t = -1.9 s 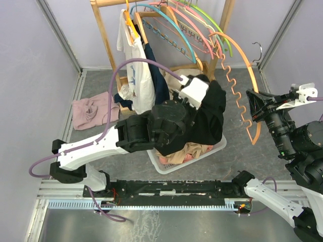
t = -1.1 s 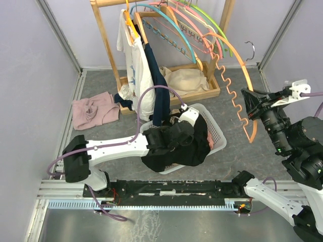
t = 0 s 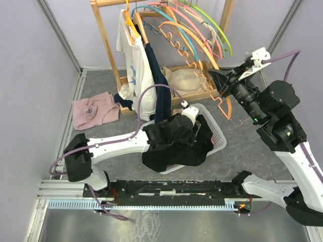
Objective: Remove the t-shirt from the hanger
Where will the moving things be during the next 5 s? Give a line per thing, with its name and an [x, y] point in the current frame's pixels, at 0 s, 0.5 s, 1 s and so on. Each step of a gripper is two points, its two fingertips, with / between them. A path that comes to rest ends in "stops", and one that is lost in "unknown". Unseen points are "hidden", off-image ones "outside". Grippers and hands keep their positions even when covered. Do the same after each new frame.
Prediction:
orange plastic hanger: [200, 62] [182, 51] [167, 37] [160, 34] [161, 33] [161, 32] [165, 31] [170, 31] [171, 31] [168, 31] [163, 31]
navy t-shirt: [159, 81] [159, 81] [160, 81] [160, 81] [160, 81] [160, 81] [160, 81] [160, 81] [161, 81] [163, 79] [165, 74]
robot's left gripper: [185, 130]/[196, 136] [178, 115]/[191, 121] [149, 111]/[164, 114] [141, 110]/[156, 112] [138, 110]/[153, 111] [137, 107]/[154, 109] [134, 105]/[152, 107] [132, 105]/[151, 106] [129, 104]/[147, 105] [130, 105]/[148, 106] [133, 105]/[151, 106]
robot's right gripper: [211, 68]/[212, 67] [193, 57]/[194, 57] [170, 38]/[171, 38] [158, 31]/[159, 31] [158, 28]/[160, 28] [161, 33]/[172, 29] [160, 35]/[170, 29] [150, 51]/[159, 46] [146, 50]/[155, 45] [152, 48]/[154, 47] [160, 49]/[162, 48]

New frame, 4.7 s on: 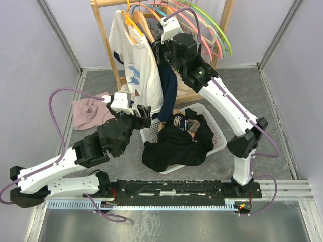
navy t-shirt: [165, 78] [166, 72] [175, 76] [184, 86] [190, 92] [188, 91] [185, 91] [182, 91] stops
wooden hanger: [145, 34] [153, 32] [172, 38] [188, 45] [194, 49] [192, 50] [188, 52] [186, 55] [186, 57] stops
robot's left gripper: [132, 105]/[150, 106] [136, 103]/[154, 105] [142, 76]/[163, 78] [144, 43]/[167, 44] [154, 38]/[175, 41] [168, 39]/[168, 39] [175, 37]/[175, 37] [177, 35]/[177, 35] [177, 33]/[177, 33] [186, 32]/[186, 32] [184, 40]/[192, 46]
robot's right gripper: [154, 48]/[157, 47] [165, 49]/[167, 48] [184, 58]/[187, 57] [206, 71]/[209, 69] [206, 75]/[208, 74] [205, 76]/[207, 74] [199, 76]/[201, 74] [196, 79]/[198, 78] [199, 81]/[201, 79] [194, 80]/[197, 79] [195, 82]/[198, 81]

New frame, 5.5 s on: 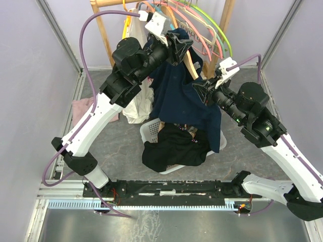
navy t-shirt: [184, 94] [184, 94] [185, 95] [182, 95] [180, 91] stops
wooden hanger: [186, 59] [187, 59] [187, 61] [182, 61] [177, 53] [177, 53] [180, 56] [182, 59] [181, 59] stops
robot's left gripper: [186, 37]/[193, 41] [189, 36]/[189, 36] [189, 40]/[189, 40] [175, 36]/[175, 36] [166, 23]/[166, 23] [166, 23]/[166, 23] [166, 23]/[166, 23] [165, 24]/[165, 24] [167, 24]/[167, 24] stops
robot's right gripper: [194, 83]/[196, 82] [195, 83]/[197, 82] [194, 85]/[203, 79] [203, 92]/[216, 83] [208, 104]/[220, 96] [209, 111]/[209, 111] [212, 115]/[212, 115] [209, 118]/[209, 118] [208, 115]/[209, 115] [204, 110]/[212, 105] [202, 106]/[202, 106]

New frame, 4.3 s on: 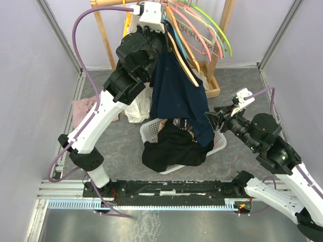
wooden hanger: [180, 57] [179, 57] [181, 59] [185, 63] [188, 65] [187, 66] [186, 66] [184, 66] [184, 66] [185, 67] [186, 68]
robot's right gripper: [205, 112]/[213, 108] [201, 107]/[204, 105] [205, 108]/[205, 108] [210, 114]/[210, 114] [209, 117]/[209, 117] [207, 118]/[207, 118] [206, 111]/[206, 111] [201, 111]/[207, 108] [198, 111]/[205, 106] [197, 103]/[197, 103] [203, 106]/[203, 106]

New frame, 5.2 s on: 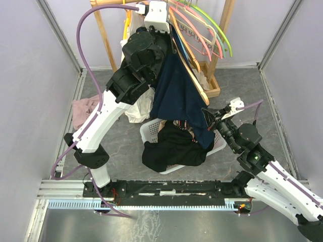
navy t-shirt: [180, 92] [179, 93] [176, 91] [177, 92] [178, 94] [179, 96] [179, 97] [178, 98] [177, 99] [177, 100] [178, 102]
wooden hanger: [187, 68] [189, 69] [184, 64] [188, 68] [191, 72] [195, 75] [198, 76] [201, 77] [205, 77] [212, 78] [216, 77]
robot's left gripper: [168, 26]/[168, 26] [169, 28]/[169, 28] [164, 21]/[164, 21] [170, 29]/[170, 29] [176, 33]/[176, 33] [181, 37]/[181, 37] [184, 39]/[184, 39] [174, 42]/[189, 46] [158, 49]/[174, 52] [155, 56]/[172, 59] [150, 62]/[166, 65]
robot's right gripper: [203, 108]/[203, 108] [201, 109]/[201, 109] [208, 109]/[217, 106] [226, 83]/[237, 80] [192, 76]/[205, 69] [189, 77]/[199, 71] [194, 74]/[195, 74] [201, 76]/[201, 76] [212, 79]/[213, 78] [219, 84]/[220, 83] [229, 87]/[230, 86]

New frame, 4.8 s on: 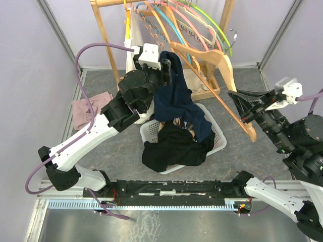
navy t-shirt: [177, 101] [180, 105] [182, 107] [182, 106] [181, 106] [181, 105] [181, 105] [183, 108] [187, 112] [194, 115] [178, 117]
wooden hanger: [217, 79] [221, 72] [232, 67] [236, 66] [238, 66] [239, 67] [238, 68] [236, 68] [234, 68] [232, 68] [236, 67]
robot's left gripper: [154, 60]/[170, 62] [149, 66]/[166, 68] [161, 88]/[180, 92] [156, 91]/[174, 94] [155, 89]/[170, 90] [164, 87]/[164, 87] [165, 98]/[165, 98] [174, 107]/[174, 107] [186, 113]/[186, 113] [191, 87]/[191, 87] [186, 84]/[186, 84]
robot's right gripper: [229, 89]/[230, 88] [227, 83]/[228, 83] [246, 79]/[247, 79] [247, 80]/[248, 79] [249, 80]/[250, 80] [251, 81]/[252, 81] [249, 82]/[250, 82] [248, 82]/[249, 82] [245, 81]/[246, 81] [243, 80]/[244, 80] [247, 79]/[248, 79]

